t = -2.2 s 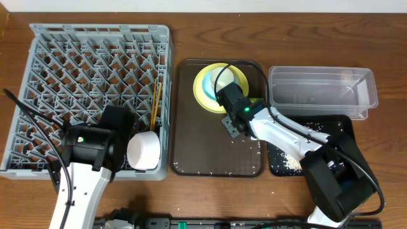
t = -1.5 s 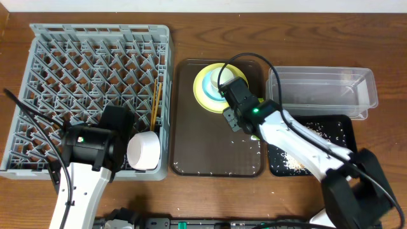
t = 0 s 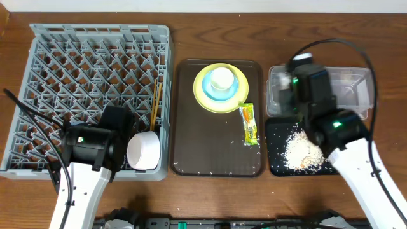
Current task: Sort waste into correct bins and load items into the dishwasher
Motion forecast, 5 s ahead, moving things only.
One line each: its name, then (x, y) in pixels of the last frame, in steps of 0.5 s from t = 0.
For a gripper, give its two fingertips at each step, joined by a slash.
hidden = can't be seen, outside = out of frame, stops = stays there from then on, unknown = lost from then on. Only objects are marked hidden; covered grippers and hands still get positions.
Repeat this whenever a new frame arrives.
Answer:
crumpled white napkin: (294, 84) hidden hidden hidden hidden hidden hidden hidden (264, 119) (223, 139) (229, 149)
right gripper: (289, 91)/(292, 87) (303, 97)/(303, 93) (302, 95)/(303, 92) (305, 97)/(306, 93) (308, 94)/(309, 90) (312, 87)/(312, 83) (312, 84)/(313, 80) (314, 85)/(314, 81) (254, 116)/(255, 110) (211, 159)/(218, 147) (214, 160)/(226, 141)

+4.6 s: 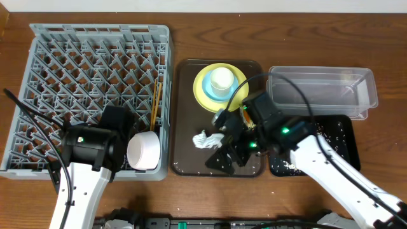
crumpled white napkin: (218, 141) (231, 148) (245, 147) (252, 147) (244, 150) (230, 154) (225, 149) (225, 149) (225, 149) (225, 149) (224, 144)
right gripper: (205, 165)/(213, 151) (216, 160)/(228, 141) (234, 156)/(243, 139) (242, 153)/(251, 138) (236, 155)/(244, 143) (224, 157)/(229, 150) (218, 149)/(225, 141) (216, 151)/(229, 136) (221, 155)/(235, 136) (219, 162)/(230, 141) (222, 150)/(227, 143)

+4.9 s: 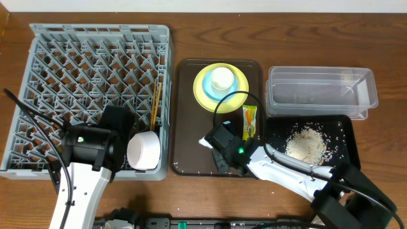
crumpled white napkin: (224, 149) (226, 120) hidden hidden hidden (309, 95) (309, 95) (309, 95) (309, 95) (309, 95) hidden
yellow-green snack wrapper: (249, 125) (249, 125) (249, 125) (249, 125) (249, 125) (249, 125) (270, 96) hidden hidden (293, 92) (293, 92)
right gripper: (221, 154)/(226, 147) (241, 120)/(245, 115) (295, 92)/(300, 86) (276, 104)/(280, 88) (258, 117)/(268, 104) (240, 131)/(256, 122) (265, 106)/(274, 101) (297, 89)/(301, 87) (296, 92)/(299, 81) (264, 90)/(270, 80) (218, 84)/(234, 82)

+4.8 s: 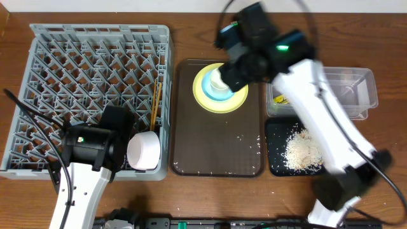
small white cup: (222, 80) hidden hidden hidden (177, 54) (128, 84) (112, 102) (126, 104) (135, 104) (142, 104) (148, 104)
right gripper: (224, 83)/(238, 85) (209, 87)/(228, 78) (212, 91)/(230, 80) (214, 91)/(230, 81) (186, 69)/(195, 57) (133, 88)/(139, 75) (121, 105)/(126, 93) (137, 106)/(141, 95) (158, 100)/(162, 90) (182, 92)/(190, 85) (201, 87)/(212, 82)

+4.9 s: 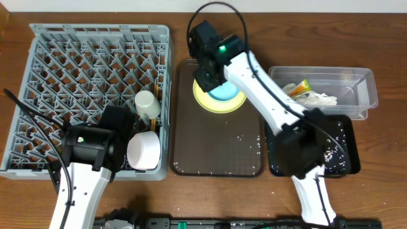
light blue bowl: (223, 85) (220, 87) (219, 87) (218, 88) (216, 89) (198, 81) (159, 55) (119, 30) (123, 38) (139, 55) (150, 64)
right gripper: (201, 86)/(212, 81) (201, 93)/(211, 87) (201, 94)/(210, 88) (200, 93)/(204, 89) (197, 95)/(201, 92) (182, 89)/(186, 85) (149, 64)/(153, 60) (117, 39)/(120, 35) (125, 41)/(127, 37) (143, 49)/(144, 46) (163, 46)/(165, 42)

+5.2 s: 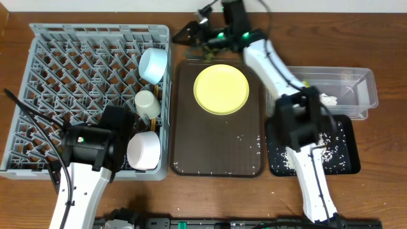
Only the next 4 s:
yellow plate: (221, 90) (221, 90) (221, 90) (226, 94) (208, 79) (146, 47) (115, 58) (119, 69) (123, 69)
right gripper: (172, 41)/(174, 38) (182, 76)/(187, 70) (191, 102)/(199, 94) (201, 108)/(206, 102) (184, 86)/(188, 82) (133, 50)/(136, 47) (110, 59)/(113, 56) (113, 70)/(116, 67) (109, 70)/(115, 67)

